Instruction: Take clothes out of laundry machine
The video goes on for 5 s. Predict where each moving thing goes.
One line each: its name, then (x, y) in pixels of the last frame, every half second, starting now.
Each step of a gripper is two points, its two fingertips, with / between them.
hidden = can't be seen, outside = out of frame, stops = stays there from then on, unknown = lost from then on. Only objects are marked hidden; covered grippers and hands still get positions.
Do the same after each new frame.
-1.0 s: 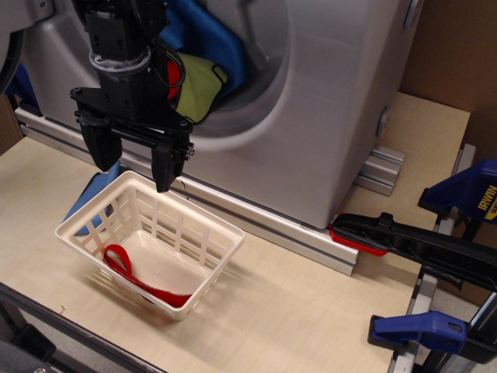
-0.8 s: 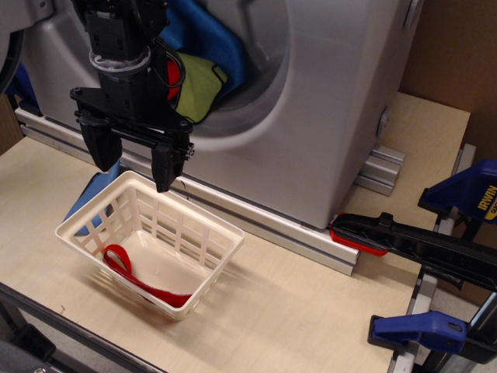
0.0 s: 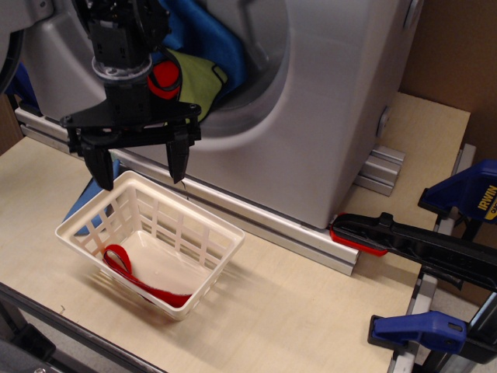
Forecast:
green cloth with black trim: (194, 88) (194, 88) (194, 88) (194, 88) (194, 94) (195, 94) (197, 96) (189, 109) (185, 162) (169, 230) (136, 275)
red cloth: (144, 99) (144, 99) (144, 99) (144, 99) (144, 106) (147, 101) (154, 89) (144, 116) (176, 189) (148, 254) (126, 283)
large blue cloth: (194, 47) (194, 47) (194, 47) (196, 48) (199, 54) (201, 51) (200, 49) (192, 63) (179, 107) (171, 162) (159, 204)
white plastic basket: (151, 244) (151, 244) (151, 244) (151, 244) (151, 244) (151, 244) (151, 244) (151, 244) (151, 244) (147, 248) (140, 256)
black robot gripper: (108, 190)/(177, 183) (112, 151)/(176, 135) (113, 91)/(172, 68) (147, 70)/(196, 45) (165, 89)/(200, 65) (170, 86)/(196, 67) (175, 80)/(185, 72) (168, 98)/(178, 90) (163, 153)/(175, 149) (147, 217)/(161, 213) (111, 263)/(126, 260)

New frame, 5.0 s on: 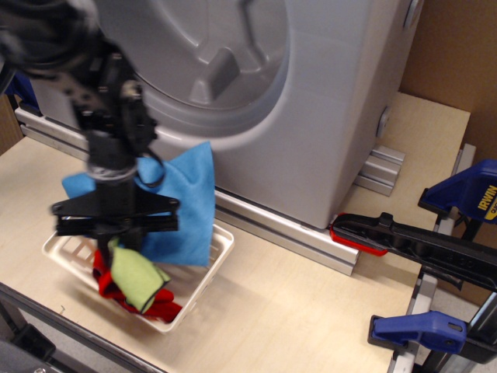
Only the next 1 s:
green cloth with black trim: (136, 275) (139, 270) (153, 266)
large blue cloth: (159, 204) (158, 212) (163, 218)
black robot gripper: (111, 263)/(126, 260) (99, 263)/(131, 255) (95, 262)/(153, 245)

